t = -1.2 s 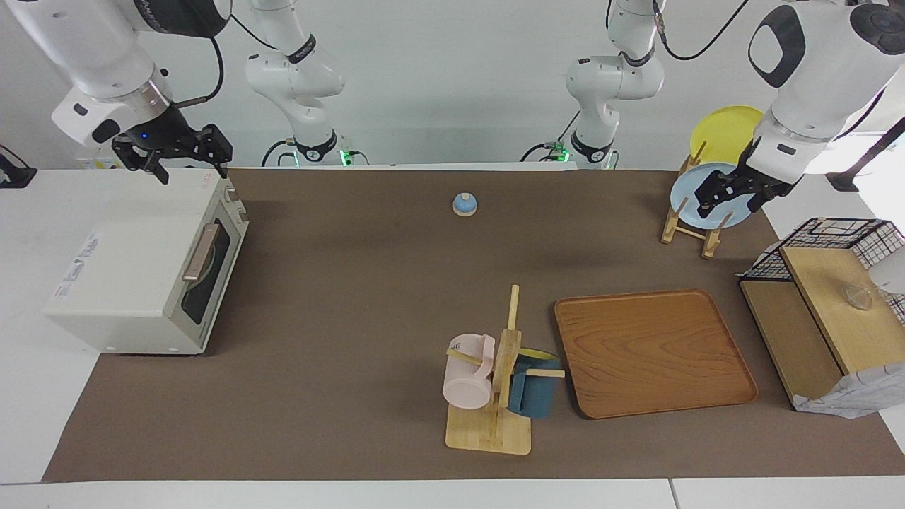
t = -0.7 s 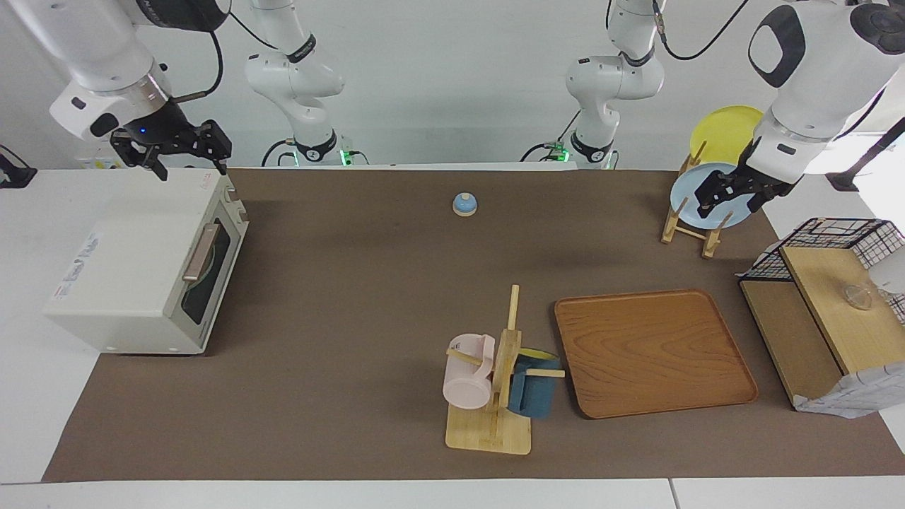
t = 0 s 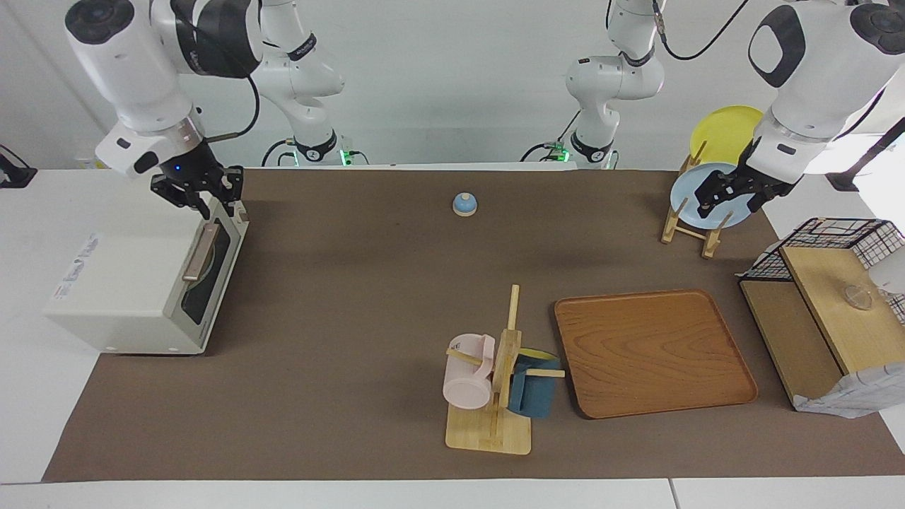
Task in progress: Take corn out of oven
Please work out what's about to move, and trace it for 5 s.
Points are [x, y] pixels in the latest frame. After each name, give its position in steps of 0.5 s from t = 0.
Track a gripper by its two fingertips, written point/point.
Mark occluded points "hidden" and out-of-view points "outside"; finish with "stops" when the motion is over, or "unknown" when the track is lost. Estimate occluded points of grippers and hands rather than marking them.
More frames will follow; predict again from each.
oven door with glass window: [209, 273] [209, 273] [209, 273] [220, 277] [256, 293] stops
pale green plate: hidden hidden hidden [211, 269] [211, 269] [211, 269] [211, 269] [211, 269] [249, 267] [360, 264] [459, 267]
yellow corn cob: hidden hidden hidden [194, 263] [219, 262] [219, 262] [219, 262] [219, 262] [253, 263] [359, 263] [461, 266]
robot's right gripper: [207, 219]/[230, 216] [195, 240]/[195, 240] [198, 250]/[199, 250] [231, 263]/[232, 263] [291, 309]/[292, 309] [284, 289]/[314, 288] [246, 270]/[278, 272] [241, 275]/[266, 275] [268, 275]/[270, 275] [410, 251]/[412, 251] [507, 276]/[509, 276]

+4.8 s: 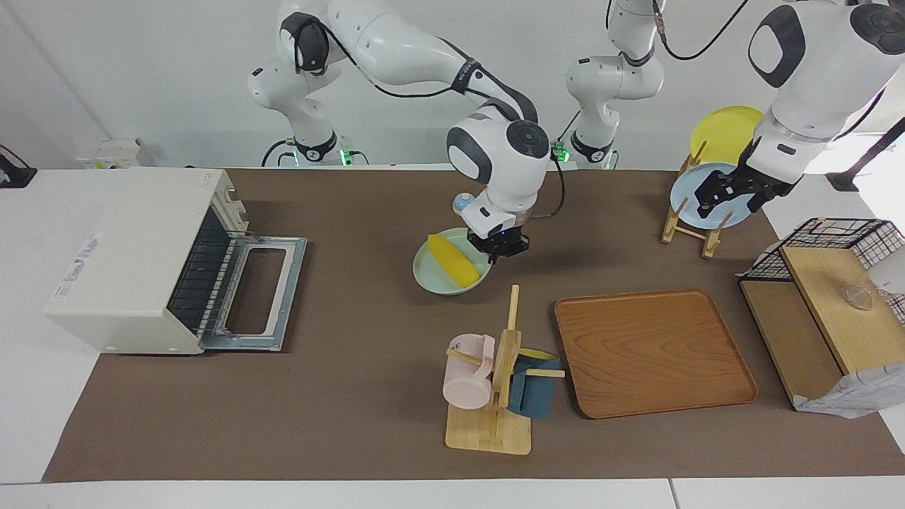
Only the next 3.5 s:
oven door with glass window: [256, 293] [256, 293] [256, 293] [256, 293] [256, 293] [248, 286] [220, 276] [210, 273]
pale green plate: [452, 262] [467, 273] [475, 280] stops
yellow corn cob: [452, 260] [471, 273] [482, 281] [482, 281] [504, 285] [623, 324] [640, 355] [641, 361]
robot's left gripper: [706, 214]/[752, 207] [703, 216]/[747, 208] [564, 257]/[598, 244] [473, 283]/[504, 270] [482, 293]/[499, 283] [615, 335]/[636, 329] [637, 363]/[668, 358] [682, 321]/[724, 311]
robot's right gripper: [484, 261]/[486, 261] [515, 276]/[523, 278] [394, 288]/[410, 290] [315, 308]/[317, 308] [300, 309]/[302, 309] [284, 295]/[286, 295] [219, 267]/[224, 266] [206, 228]/[240, 224]

